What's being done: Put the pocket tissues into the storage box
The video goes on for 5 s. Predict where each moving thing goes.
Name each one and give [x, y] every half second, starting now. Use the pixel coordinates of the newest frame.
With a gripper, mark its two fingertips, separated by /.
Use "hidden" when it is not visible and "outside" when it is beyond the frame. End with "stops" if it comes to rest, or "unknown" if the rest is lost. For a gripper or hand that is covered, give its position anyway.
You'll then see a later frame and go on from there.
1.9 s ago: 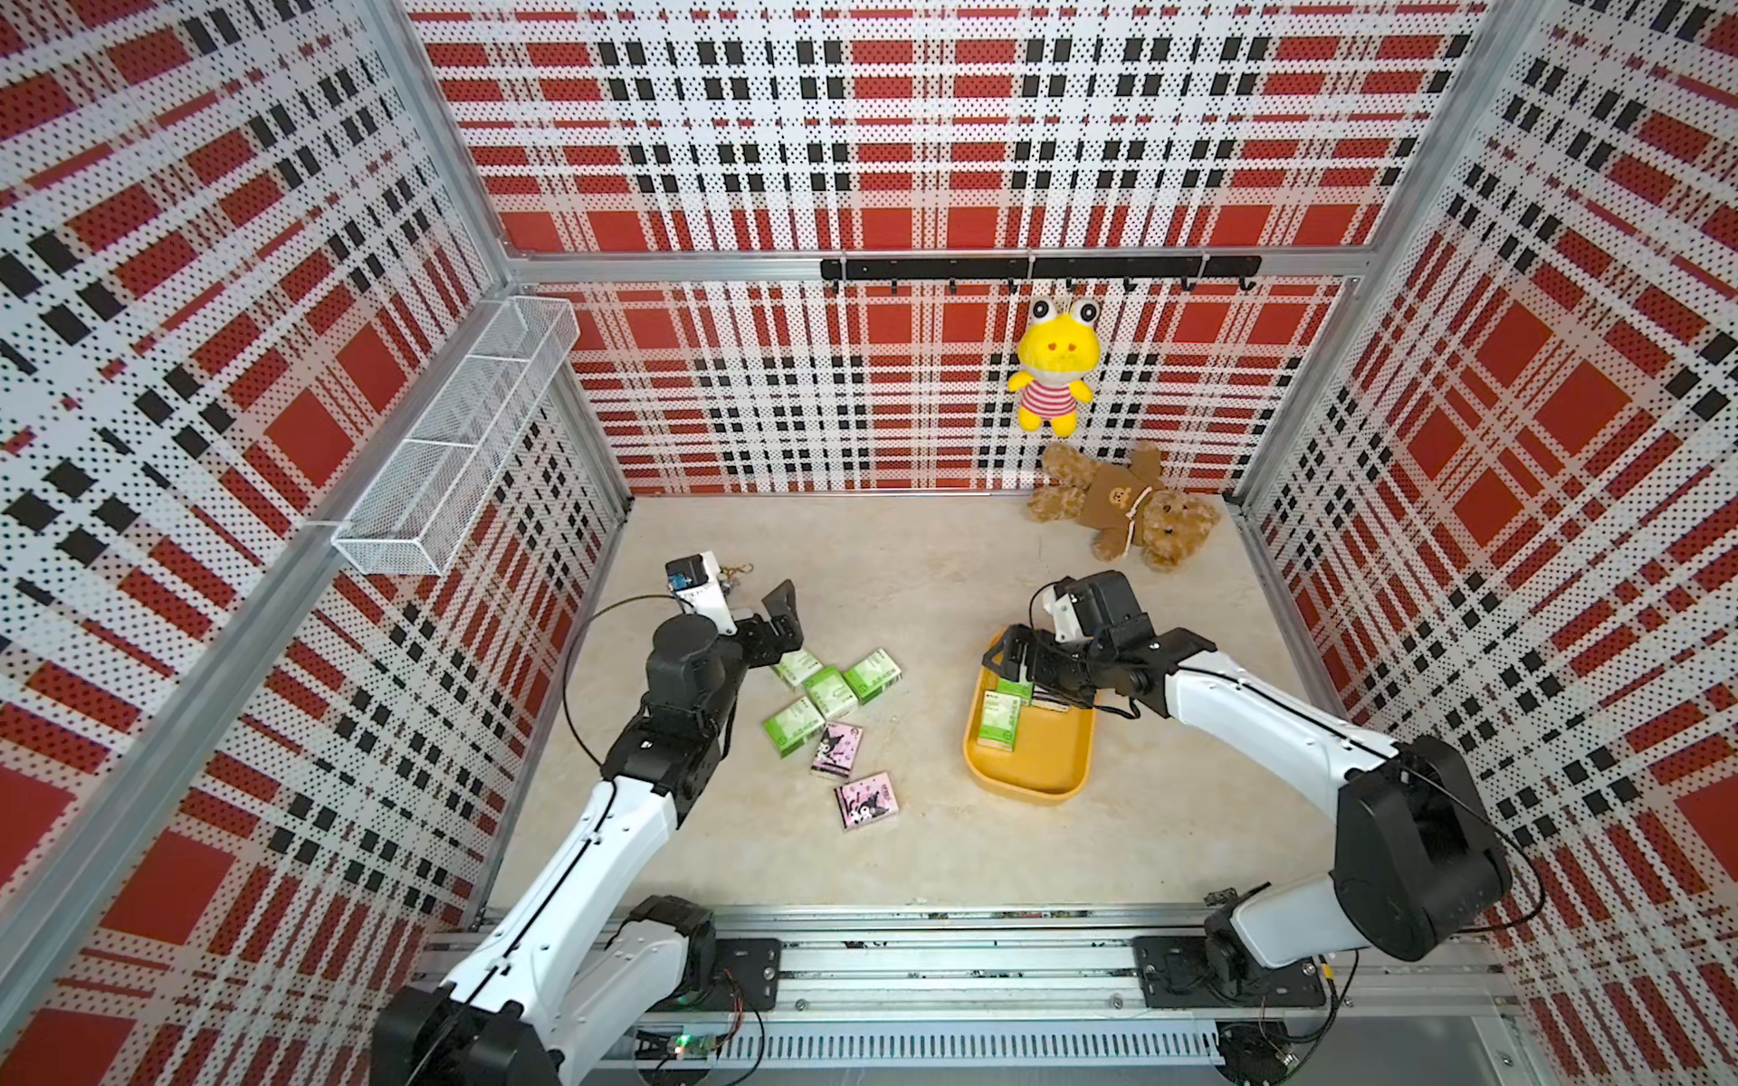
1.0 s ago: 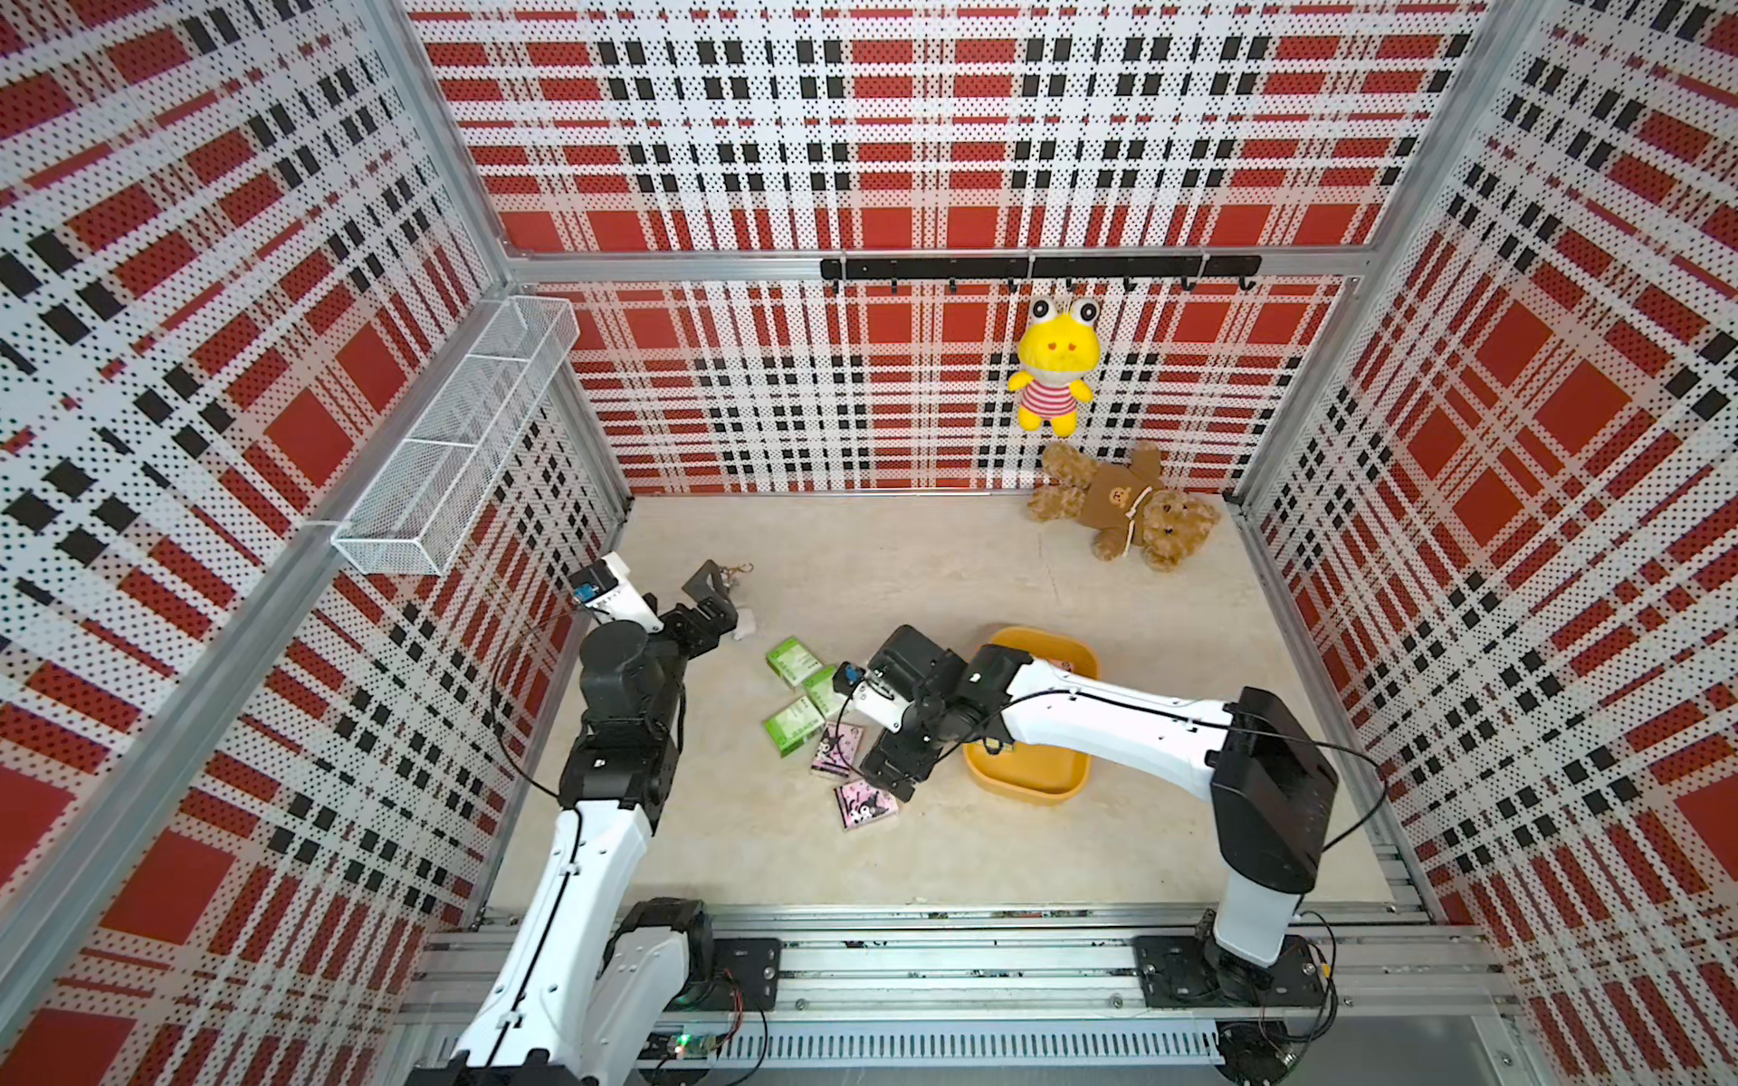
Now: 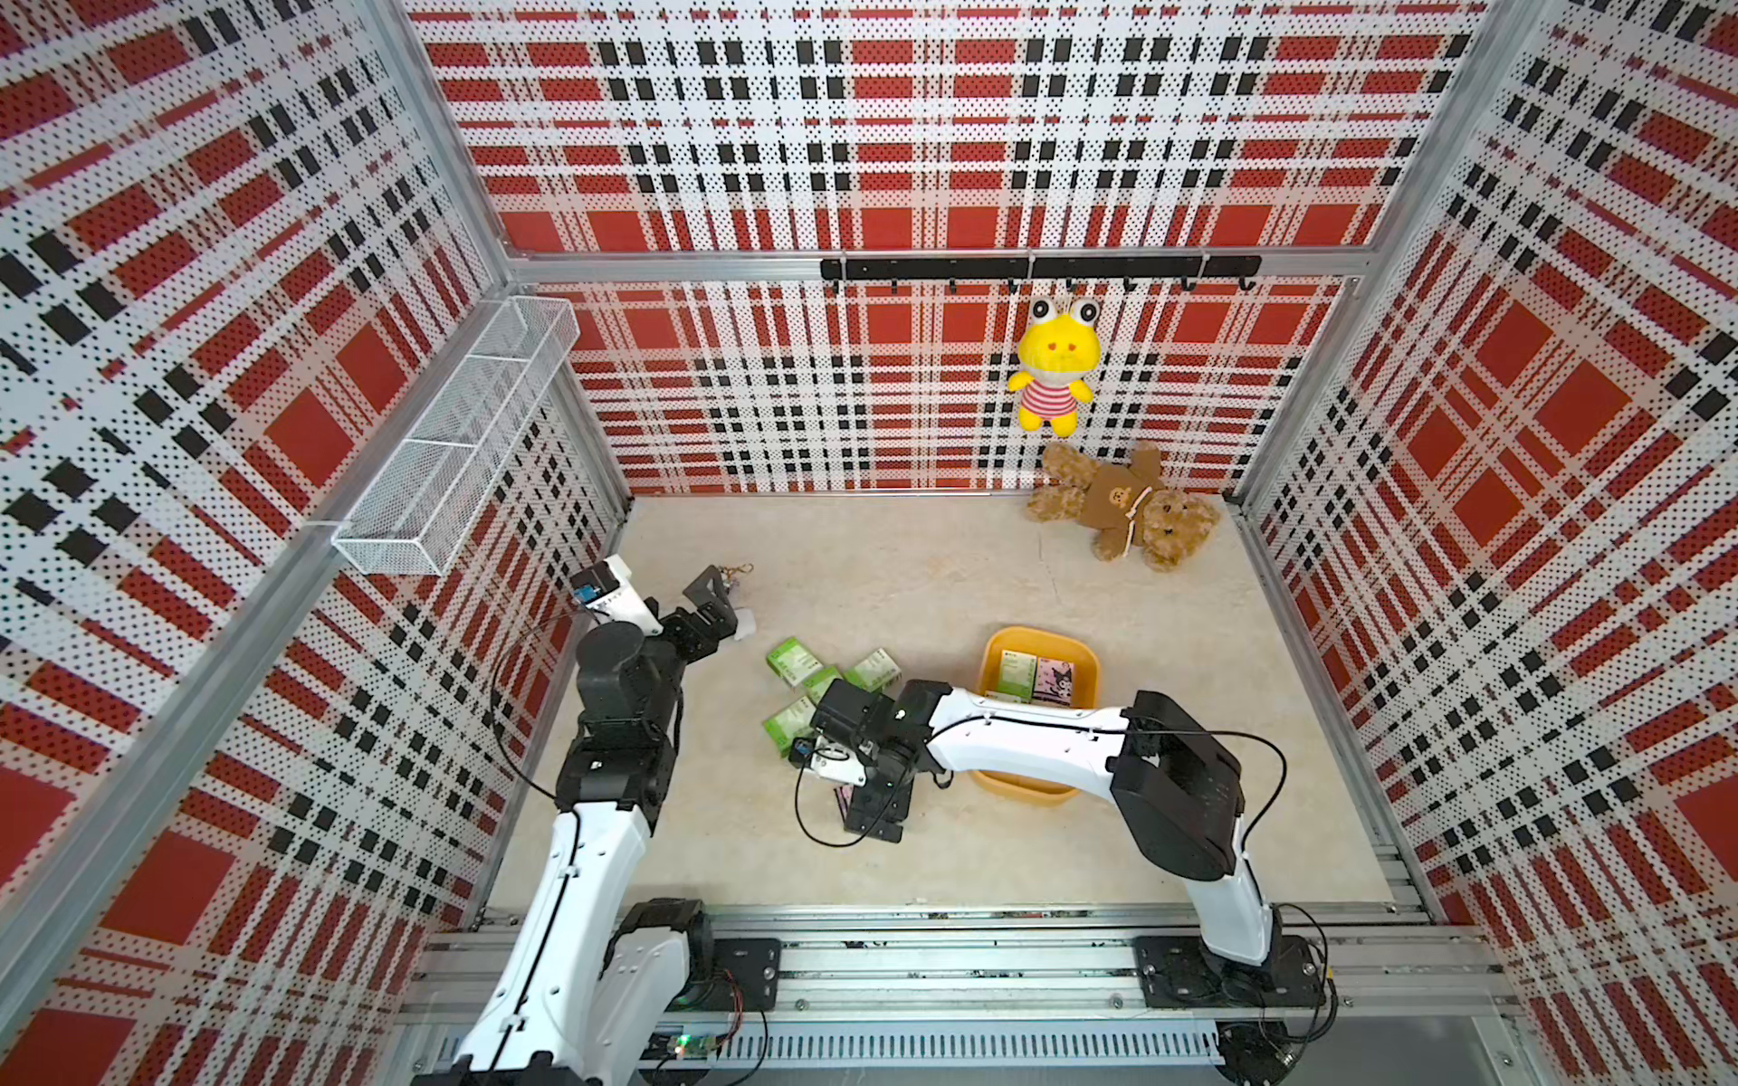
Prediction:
pink tissue pack: [866, 798] [866, 798] hidden hidden hidden hidden hidden [1048, 736] stops
robot's right gripper: [866, 831]/[880, 759] [869, 836]/[881, 770] [864, 819]/[872, 777] [865, 812]/[871, 784] [875, 806]/[882, 783] [917, 733]/[933, 718] [1010, 695]/[1036, 694] [1033, 728]/[1061, 733] stops

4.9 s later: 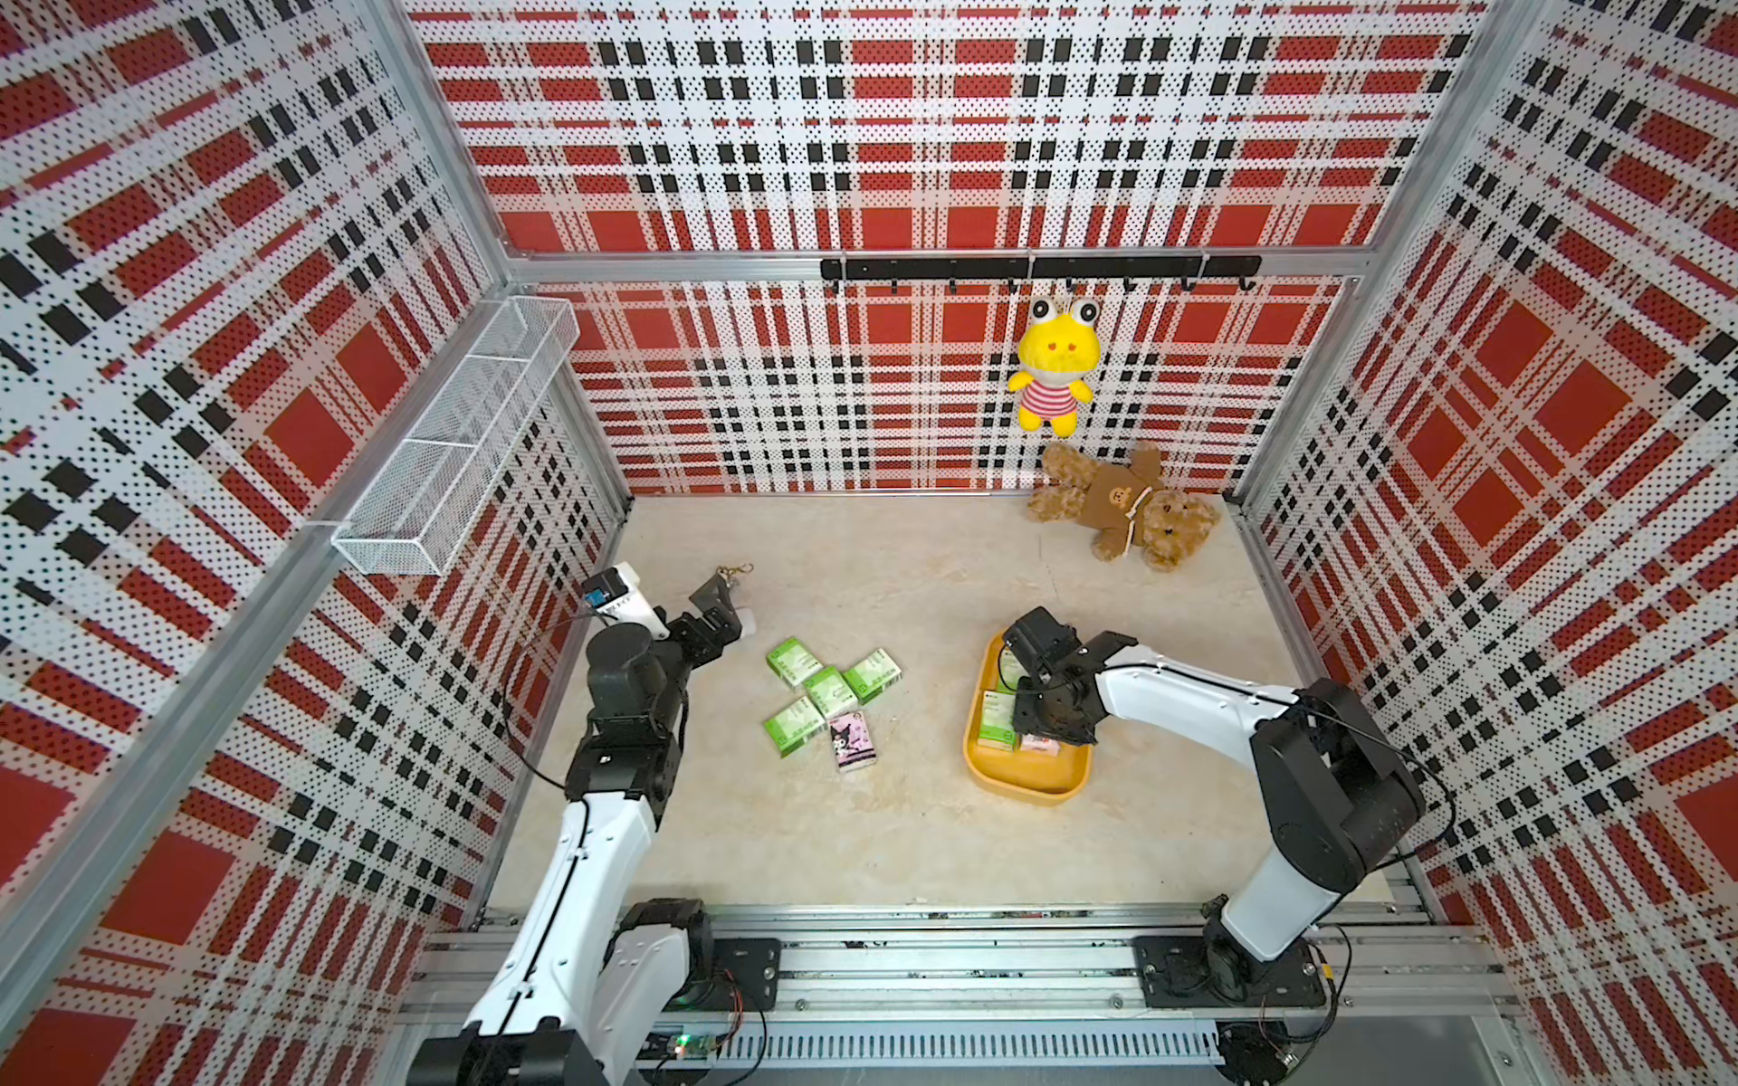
robot's right gripper: [1026, 720]/[1056, 728] [1015, 707]/[1053, 717] [1012, 693]/[1055, 703] [983, 660]/[1032, 659] [859, 683]/[912, 661] [827, 728]/[876, 698] [825, 749]/[871, 718] [834, 753]/[872, 727] [839, 749]/[866, 731] [894, 700]/[920, 687] [988, 688]/[1013, 673]

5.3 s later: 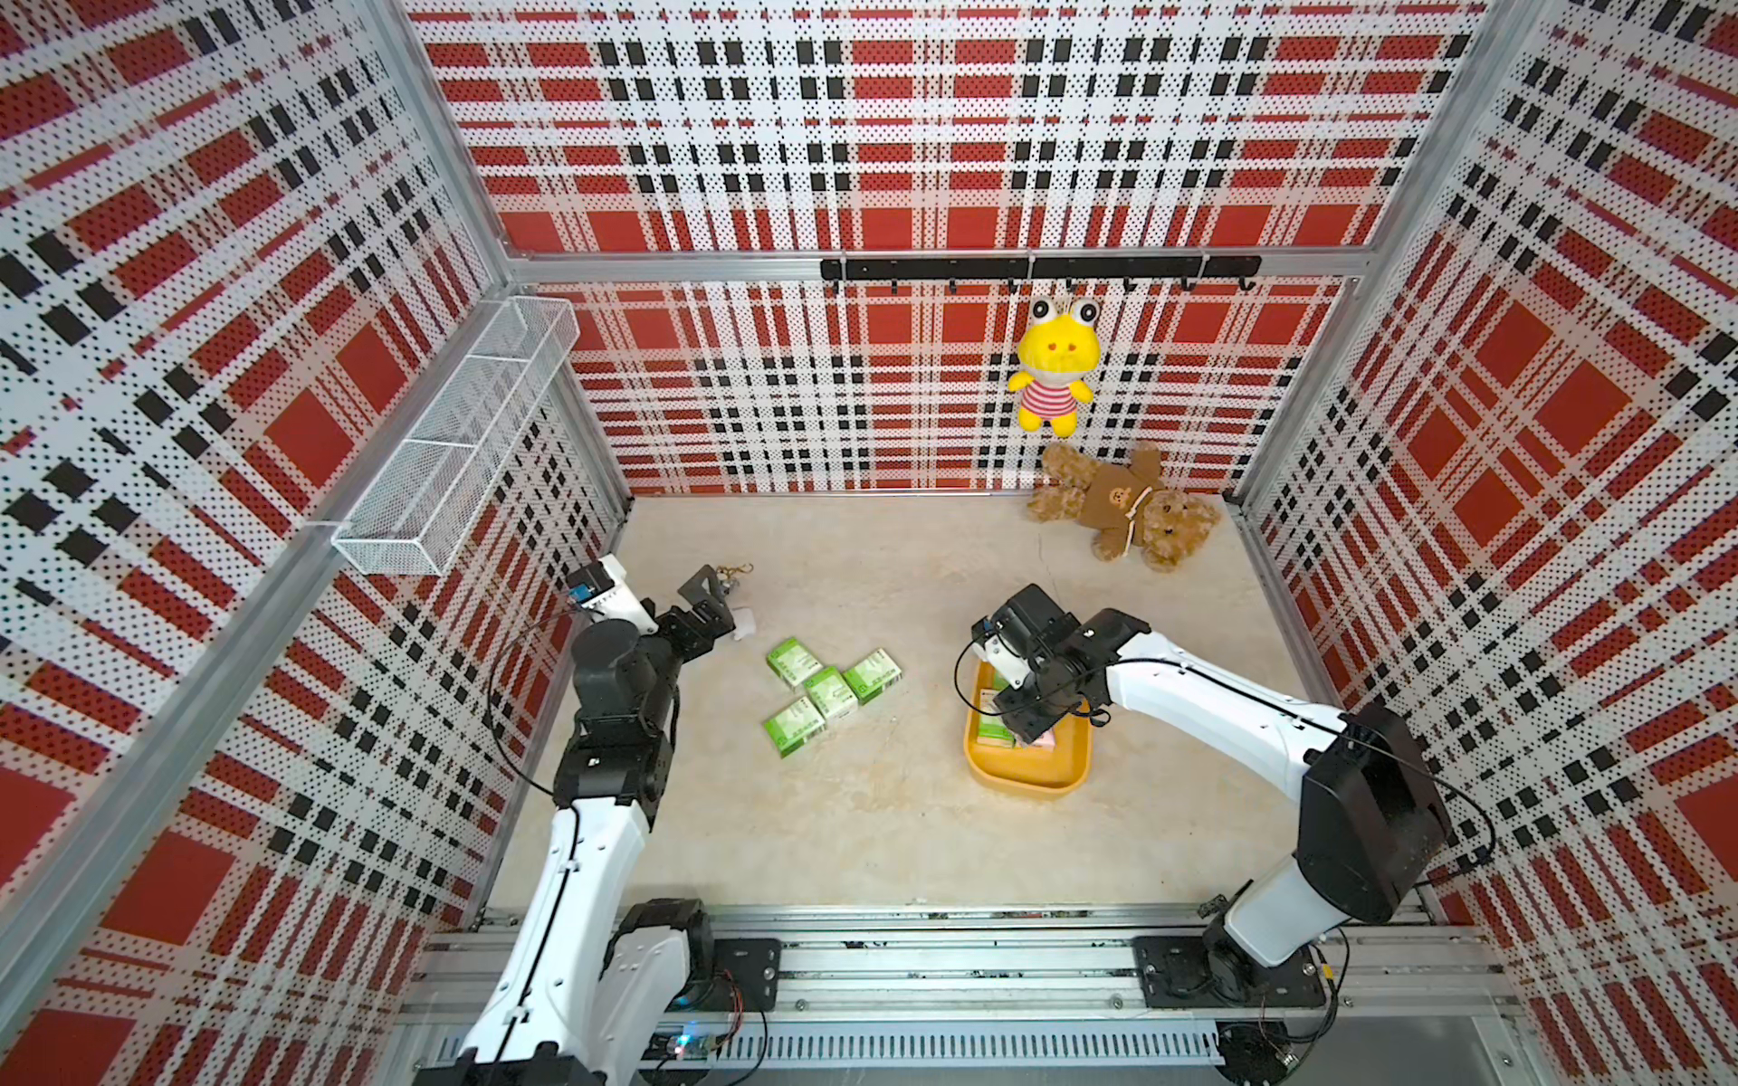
robot's right gripper: [1008, 723]/[1031, 704] [1005, 753]/[1026, 732] [994, 772]/[1016, 747] [986, 773]/[1015, 738] [984, 728]/[1021, 713] [991, 738]/[1014, 732] [987, 752]/[1008, 747] [982, 761]/[1003, 755] [965, 696]/[995, 685] [902, 654]/[940, 634] [868, 638]/[927, 624]

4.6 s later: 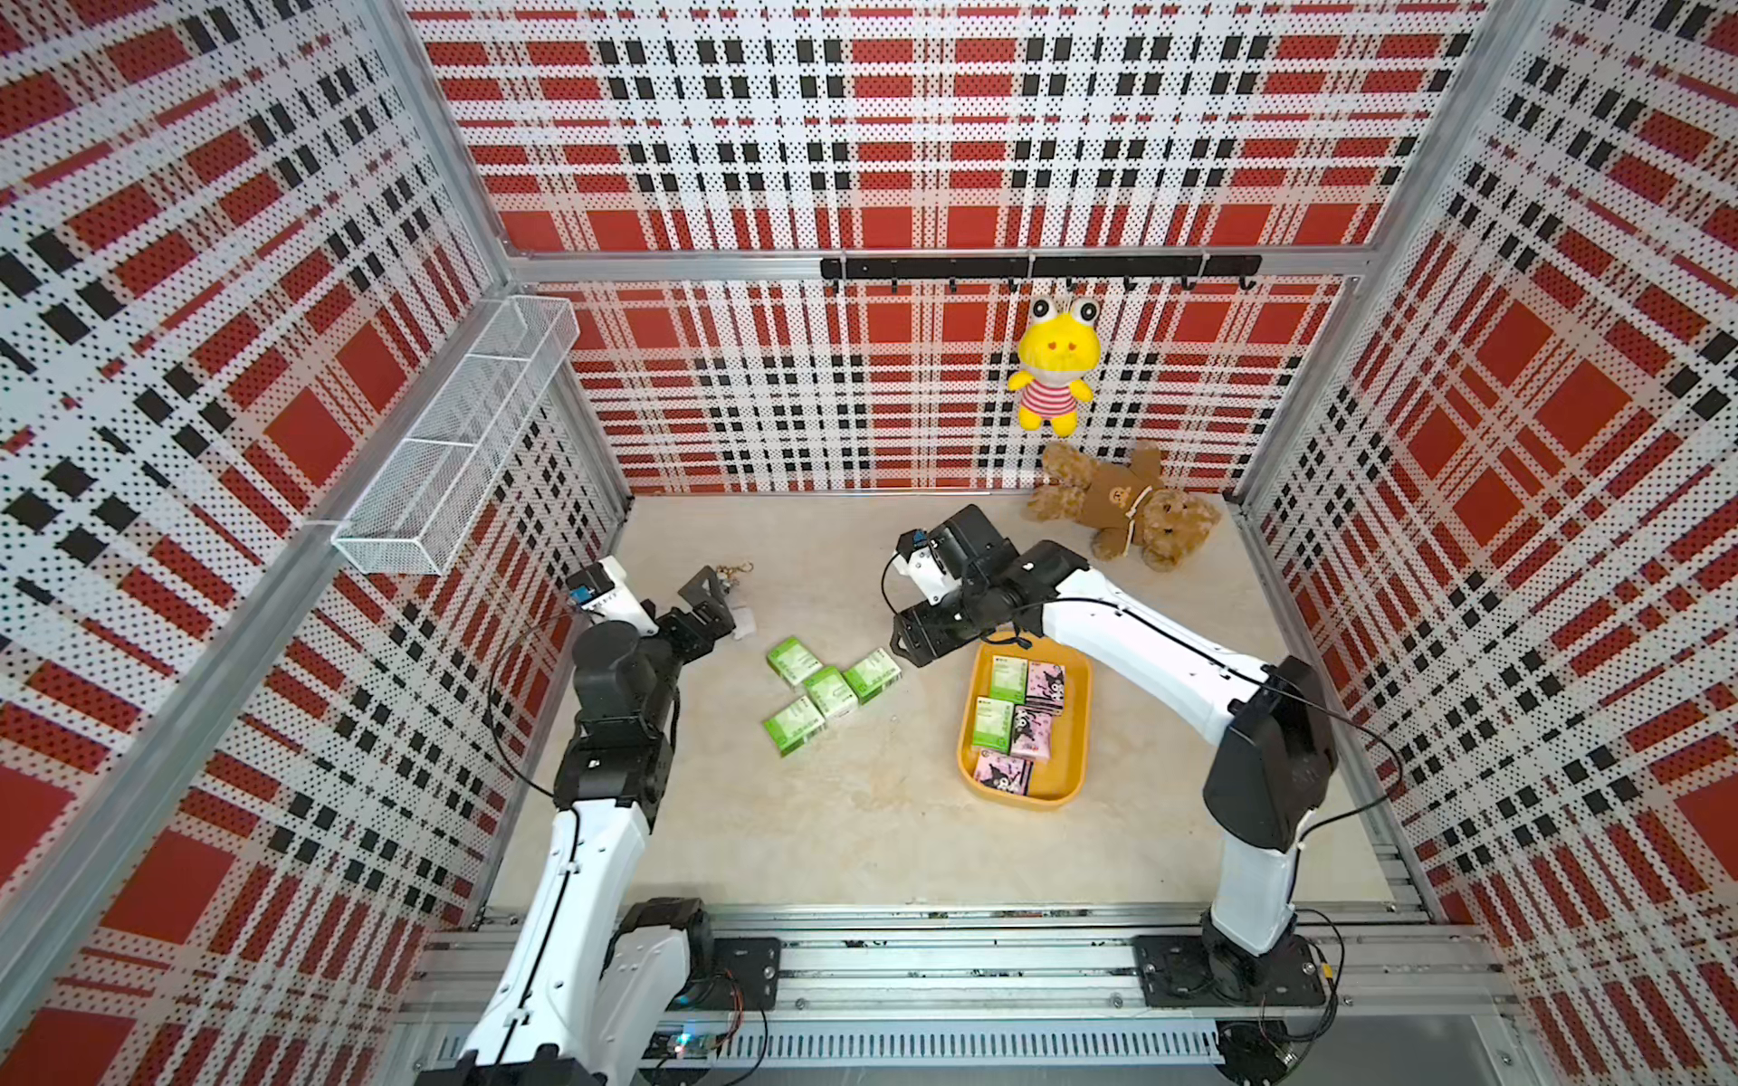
green tissue pack: [872, 673] [872, 673] [872, 673] [872, 673] [871, 673] [869, 673] [864, 673] [861, 676] [886, 658] [911, 640] [947, 643]
robot's right gripper: [894, 648]/[934, 629] [866, 642]/[927, 631] [852, 645]/[914, 650] [859, 655]/[916, 680] [847, 640]/[902, 669] [839, 650]/[896, 678] [841, 660]/[890, 684] [847, 671]/[874, 683] [864, 672]/[879, 677] [891, 652]/[903, 653] [1011, 617]/[1023, 619]

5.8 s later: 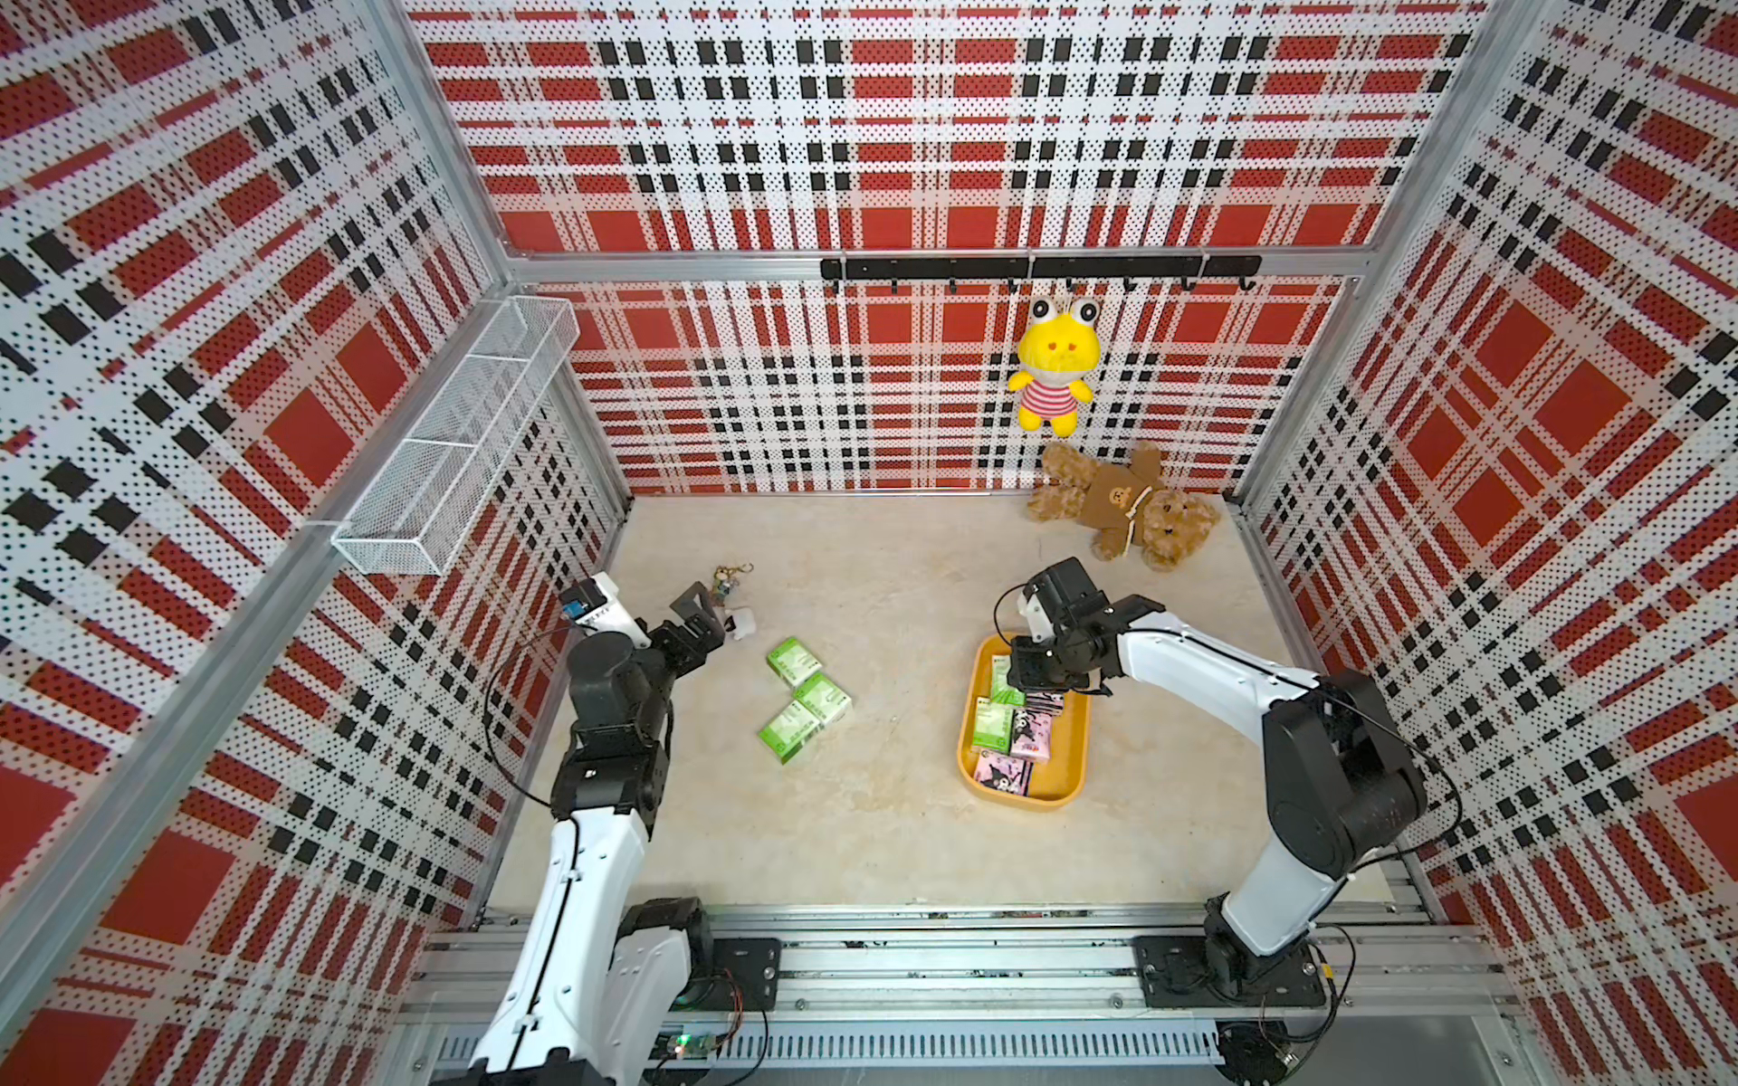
green tissue pack: [823, 698] [823, 698] [823, 698] [823, 698] [823, 698] [823, 698] [823, 698] [822, 698] [817, 698] [822, 687] [858, 635]
robot's right gripper: [1010, 680]/[1020, 680] [998, 677]/[1008, 677] [989, 668]/[1020, 669] [983, 630]/[1025, 627] [838, 668]/[885, 640] [817, 726]/[864, 681] [815, 735]/[858, 688] [816, 740]/[856, 692] [812, 729]/[844, 691] [820, 720]/[840, 698] [856, 661]/[879, 645]

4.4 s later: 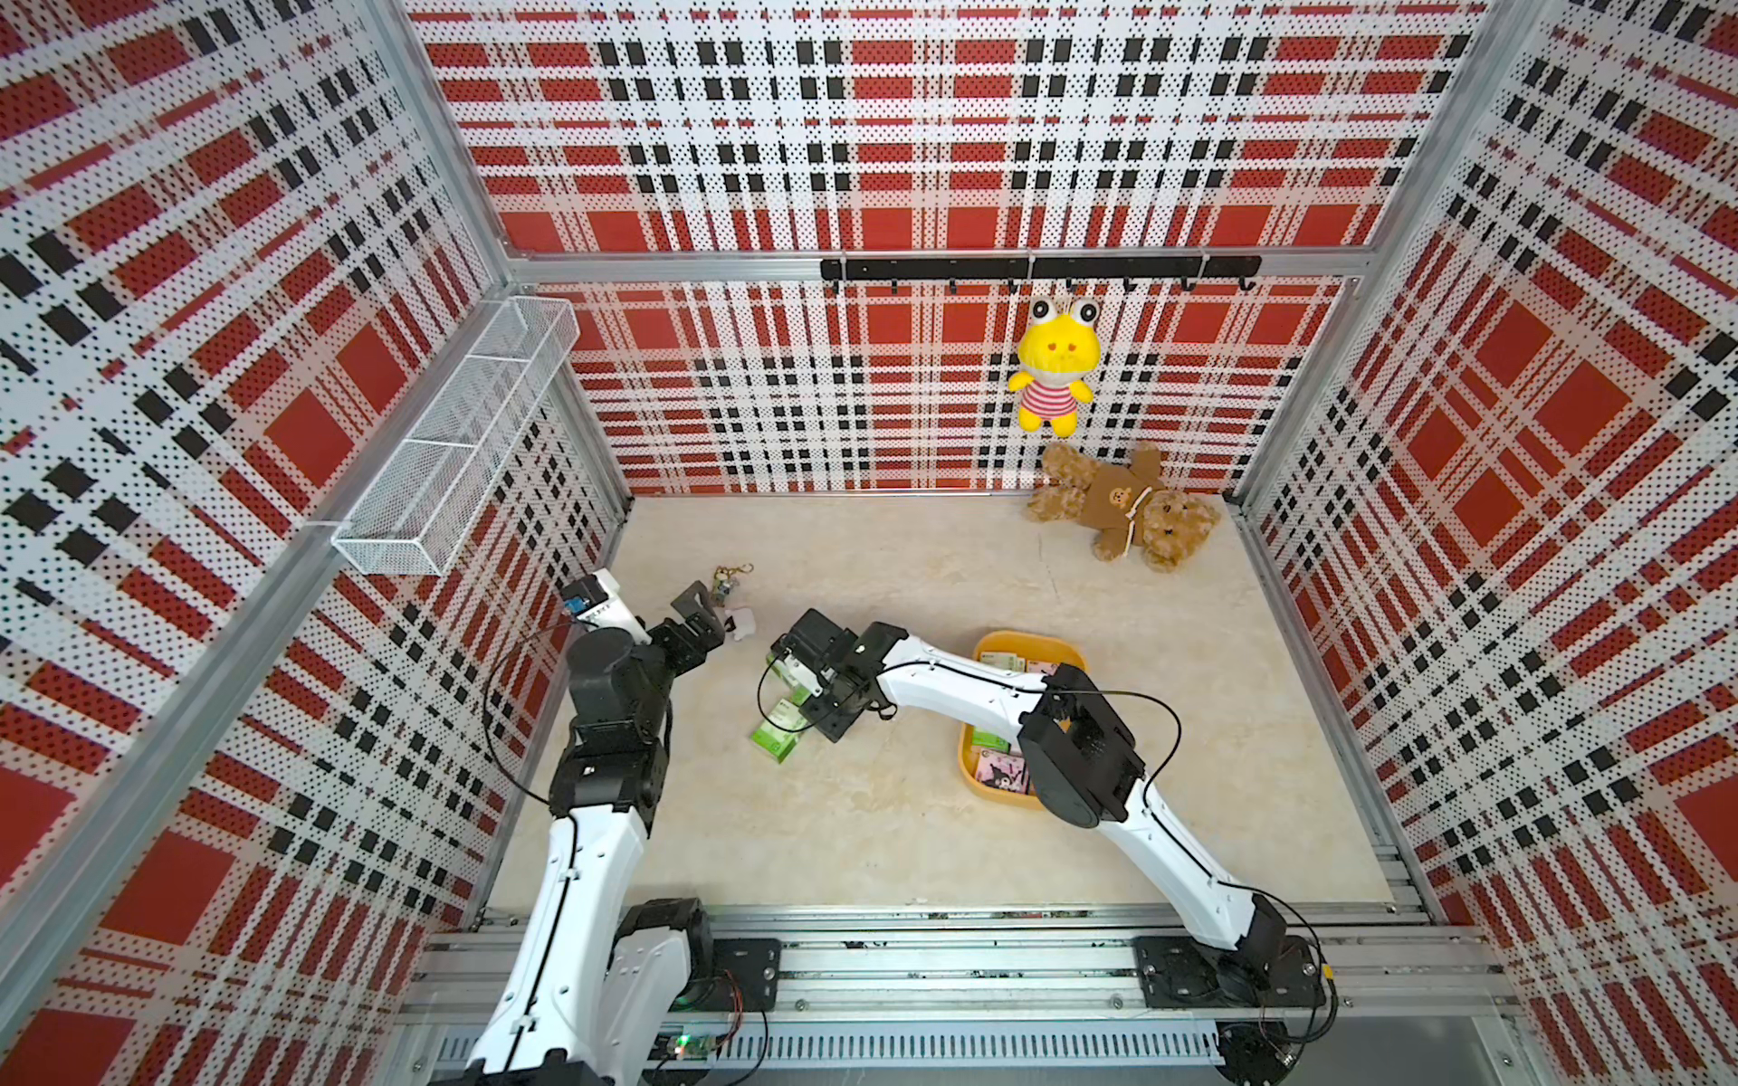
green tissue pack: [815, 698] [851, 646] [962, 664] hidden hidden hidden hidden [1040, 687] hidden hidden hidden
robot's left gripper: [641, 620]/[702, 586] [640, 619]/[702, 585] [642, 617]/[703, 582] [650, 615]/[710, 581] [650, 615]/[710, 582] [650, 615]/[710, 582] [650, 615]/[710, 582] [650, 615]/[710, 582] [650, 614]/[710, 581] [636, 617]/[693, 579] [613, 619]/[667, 578]
robot's right gripper: [819, 723]/[840, 699] [841, 682]/[862, 664] [956, 672]/[985, 664] [1031, 700]/[1062, 701] [1037, 692]/[1069, 694] [1022, 689]/[1055, 691] [1016, 693]/[1058, 694] [1013, 675]/[1058, 676] [973, 634]/[1023, 631] [832, 673]/[887, 651] [759, 712]/[820, 688]

